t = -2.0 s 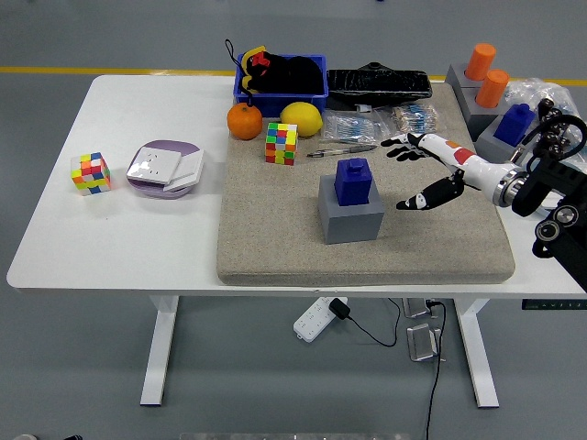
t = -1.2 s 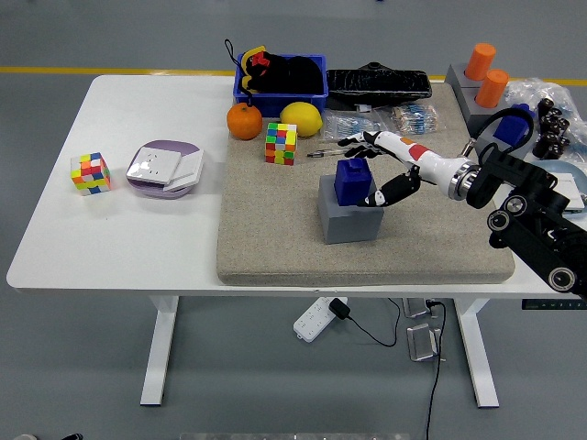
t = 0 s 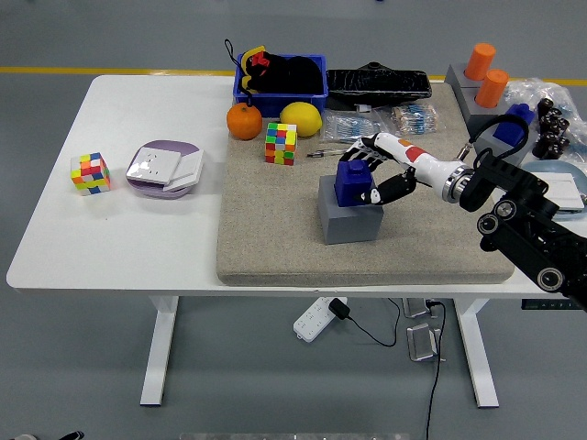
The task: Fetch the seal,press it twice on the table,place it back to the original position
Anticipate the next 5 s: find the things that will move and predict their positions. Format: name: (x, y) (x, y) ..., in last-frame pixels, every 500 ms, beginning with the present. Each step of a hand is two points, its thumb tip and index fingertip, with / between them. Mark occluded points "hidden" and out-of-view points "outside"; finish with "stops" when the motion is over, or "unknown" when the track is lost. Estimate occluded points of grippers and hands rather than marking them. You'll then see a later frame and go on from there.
blue square seal: (353, 182) (352, 181) (351, 172) (402, 158) (450, 186) (451, 210) (452, 213) (442, 196) (397, 172) (357, 171) (350, 179)
five-fingered robot hand: (356, 198)/(340, 160) (355, 197)/(339, 160) (357, 185)/(338, 149) (408, 171)/(391, 132) (453, 197)/(440, 162) (452, 221)/(442, 187) (454, 223)/(444, 190) (445, 208)/(434, 173) (403, 185)/(389, 147) (364, 183)/(347, 146) (355, 190)/(338, 154)

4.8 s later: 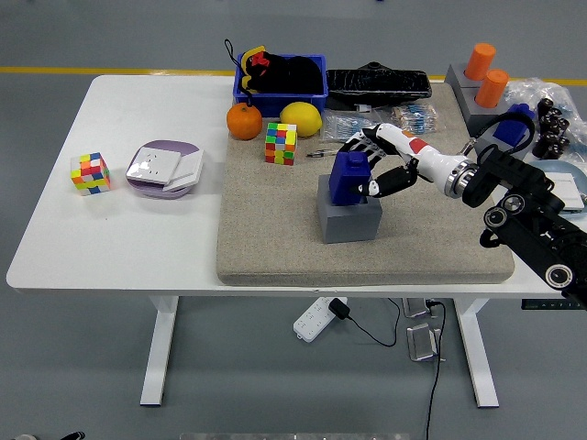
five-fingered robot hand: (355, 189)/(338, 153) (355, 192)/(338, 156) (356, 190)/(338, 154) (361, 191)/(344, 154) (364, 193)/(346, 157) (363, 197)/(344, 162) (352, 204)/(332, 169) (351, 213)/(328, 164) (354, 209)/(338, 156) (383, 185)/(384, 136) (460, 173)/(438, 139)

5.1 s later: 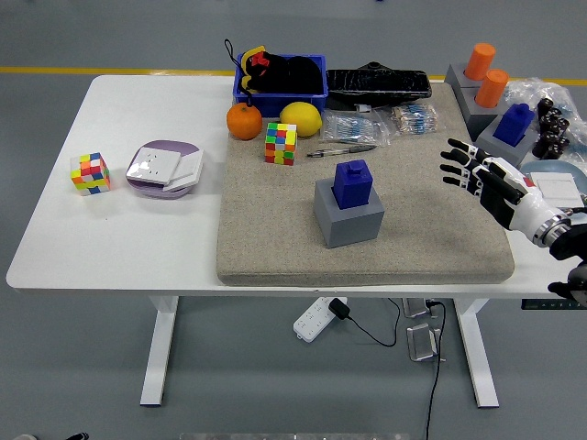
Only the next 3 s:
five-fingered robot hand: (477, 171)/(449, 141) (498, 178)/(475, 170) (518, 179)/(499, 183) (539, 170)/(517, 175) (553, 166)/(530, 171) (550, 166)/(528, 171) (544, 168)/(522, 171)

